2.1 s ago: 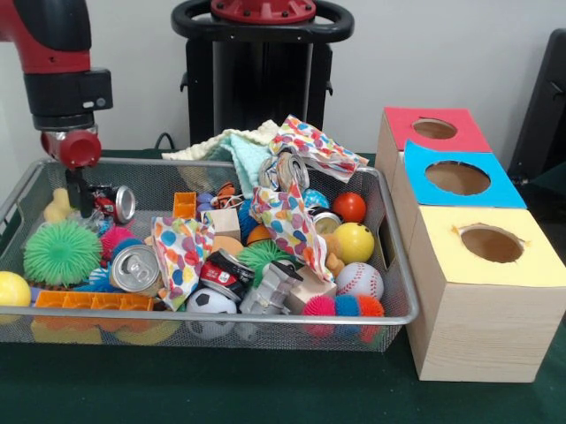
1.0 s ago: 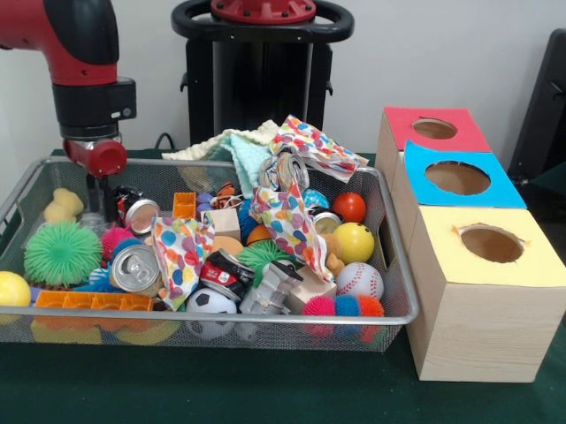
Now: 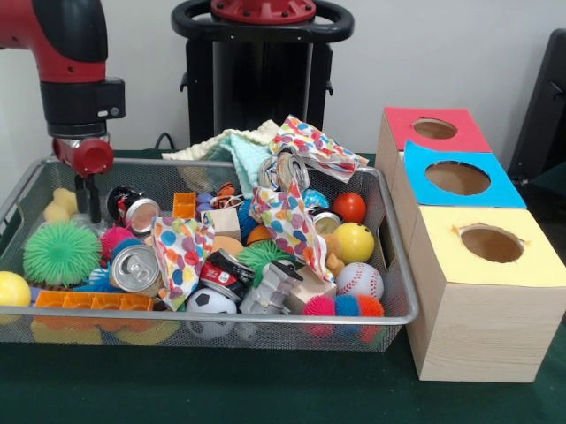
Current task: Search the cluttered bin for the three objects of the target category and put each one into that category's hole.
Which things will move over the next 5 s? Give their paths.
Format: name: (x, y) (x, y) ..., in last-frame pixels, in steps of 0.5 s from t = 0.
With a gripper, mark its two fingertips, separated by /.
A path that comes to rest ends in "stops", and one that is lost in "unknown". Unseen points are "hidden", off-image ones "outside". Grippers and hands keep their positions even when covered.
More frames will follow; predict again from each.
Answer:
crushed clear plastic bottle: (80, 228) (78, 230) (73, 236) (71, 238) (72, 238) (78, 237) (83, 235) (83, 231) stops
gripper: (94, 219)/(83, 211) (93, 223)/(82, 215) (101, 232)/(89, 226) (107, 235)/(96, 229) (107, 234)/(96, 228) (106, 229)/(100, 226) (103, 226)/(100, 225) (89, 204)/(89, 204) (69, 176)/(69, 176) (67, 169)/(56, 162) (71, 169)/(59, 162)

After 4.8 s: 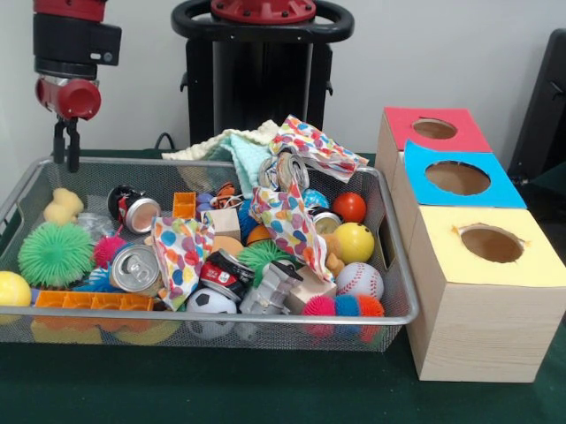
gripper: (70, 168)/(58, 162) (80, 177)/(69, 170) (121, 195)/(109, 189) (147, 206)/(133, 201) (136, 209)/(122, 205) (114, 209)/(99, 203) (90, 216)/(76, 210) (84, 222)/(71, 216) (76, 218)/(63, 212) (62, 212)/(49, 206) (62, 210)/(49, 204)

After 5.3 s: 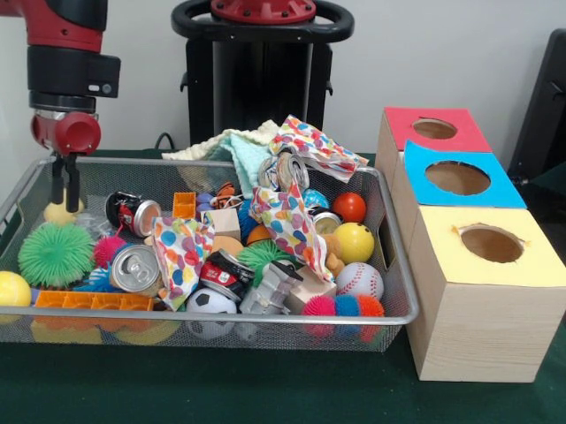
gripper: (70, 209)/(57, 202) (97, 205)/(85, 199) (107, 205)/(95, 199) (110, 206)/(98, 201) (122, 219)/(110, 213) (130, 230)/(118, 223) (123, 227)/(109, 221) (106, 225)/(91, 217) (95, 219)/(81, 210) (88, 213)/(74, 204) (94, 218)/(80, 208)

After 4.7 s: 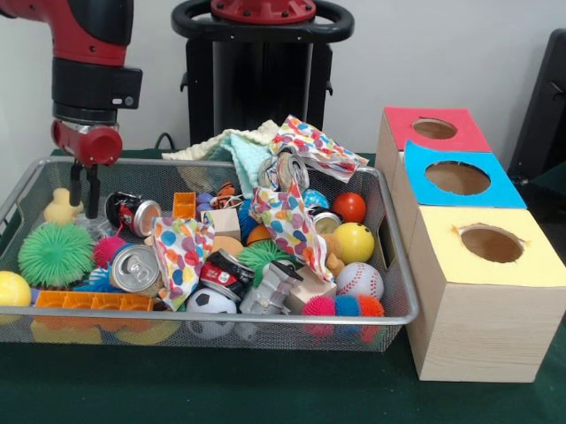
green spiky ball: (57, 255) (55, 255) (44, 261) (35, 265) (36, 264) (40, 261) stops
crushed clear plastic bottle: (85, 230) (84, 232) (67, 237) (55, 240) (58, 238) (66, 235) stops
gripper: (88, 214)/(74, 205) (106, 227)/(92, 217) (86, 248)/(81, 244) (63, 248)/(63, 248) (62, 230)/(62, 230) (64, 168)/(64, 168) (61, 155)/(54, 148) (62, 165)/(50, 154) (67, 179)/(56, 168) (97, 203)/(86, 191) (110, 216)/(97, 204)

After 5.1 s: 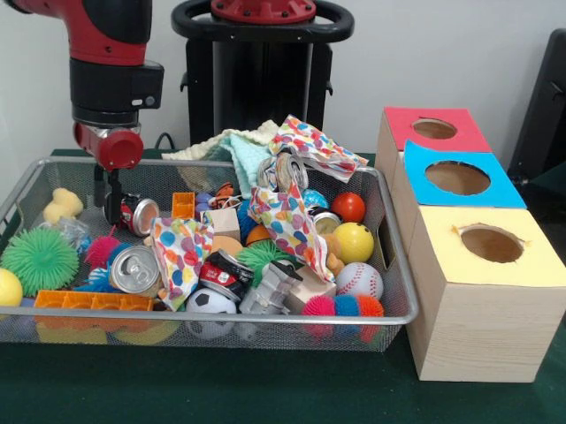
gripper: (111, 216)/(98, 205) (104, 213)/(88, 202) (79, 213)/(63, 201) (70, 226)/(54, 214) (79, 234)/(64, 222) (64, 237)/(49, 224) (44, 237)/(29, 224) (29, 236)/(17, 222) (31, 230)/(19, 217) (51, 222)/(38, 209) (74, 231)/(61, 219)

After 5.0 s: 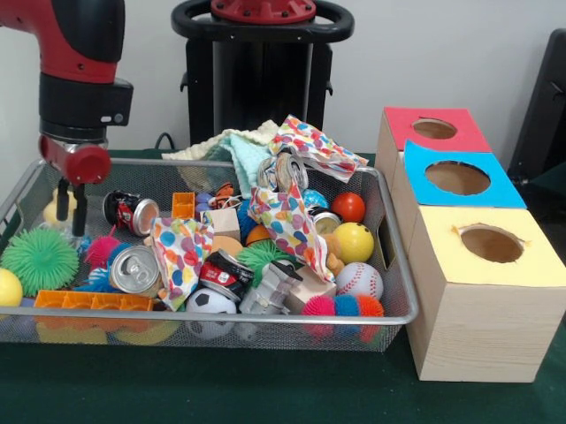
gripper: (74, 231)/(61, 219) (100, 242)/(86, 230) (113, 236)/(97, 223) (90, 212)/(71, 197) (39, 206)/(22, 190) (12, 202)/outside (6, 207)/outside (28, 219)/(15, 205) (35, 223)/(21, 210) (37, 223)/(23, 210) (68, 219)/(53, 207)

